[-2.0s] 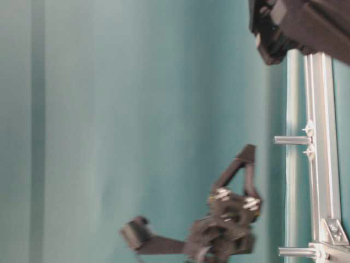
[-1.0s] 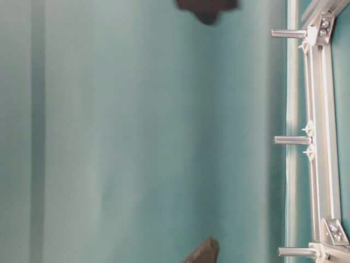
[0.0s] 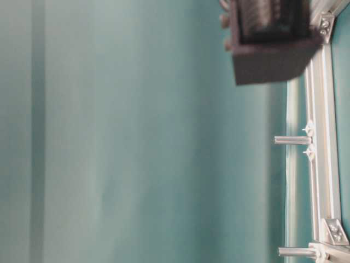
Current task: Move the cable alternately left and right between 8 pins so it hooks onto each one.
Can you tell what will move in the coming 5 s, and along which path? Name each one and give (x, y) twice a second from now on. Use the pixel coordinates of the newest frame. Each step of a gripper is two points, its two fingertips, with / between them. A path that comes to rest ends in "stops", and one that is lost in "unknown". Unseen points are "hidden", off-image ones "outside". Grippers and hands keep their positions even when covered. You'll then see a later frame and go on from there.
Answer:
white flat cable: hidden hidden (345, 73) (334, 152) hidden hidden hidden hidden hidden hidden (339, 226)
robot's right gripper: outside outside (343, 73)/(338, 65) (339, 160)/(333, 151) outside outside outside outside outside outside (319, 233)/(315, 218)

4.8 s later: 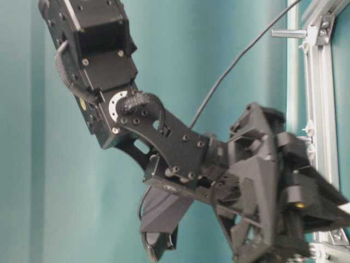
white flat cable: (346, 208) (330, 249) (320, 261) hidden (293, 249) (296, 250) (297, 248) (295, 244) (293, 239) (300, 224) (304, 201)
robot's right gripper: (349, 227)/(344, 210) (307, 258)/(303, 245) outside outside outside/(279, 262) (281, 250)/(278, 239) (286, 235)/(284, 224) (284, 216)/(284, 205) (281, 235)/(280, 224) (294, 215)/(292, 205) (292, 153)/(290, 145)

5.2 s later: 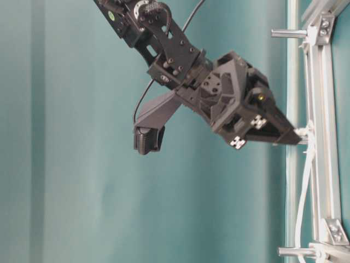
white flat cable: (304, 191) (297, 160) (293, 144) (296, 144) (292, 144) (291, 143) (295, 139) (297, 136) (298, 135) (302, 135) (306, 136)
robot's right gripper: (294, 142)/(292, 135) (278, 81)/(273, 76) (266, 61)/(260, 60) (267, 60)/(259, 60) (257, 59)/(250, 59) (257, 53)/(250, 53) (267, 32)/(260, 33) (280, 13)/(274, 14) (290, 2)/(284, 3) (300, 6)/(295, 6) (309, 6)/(296, 3)

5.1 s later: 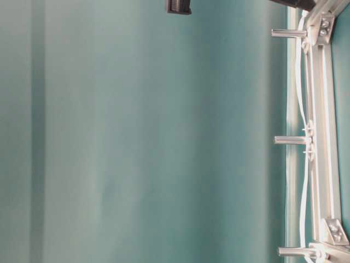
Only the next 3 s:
robot's right gripper: (312, 6)/(295, 3) (282, 4)/outside outside outside outside outside outside

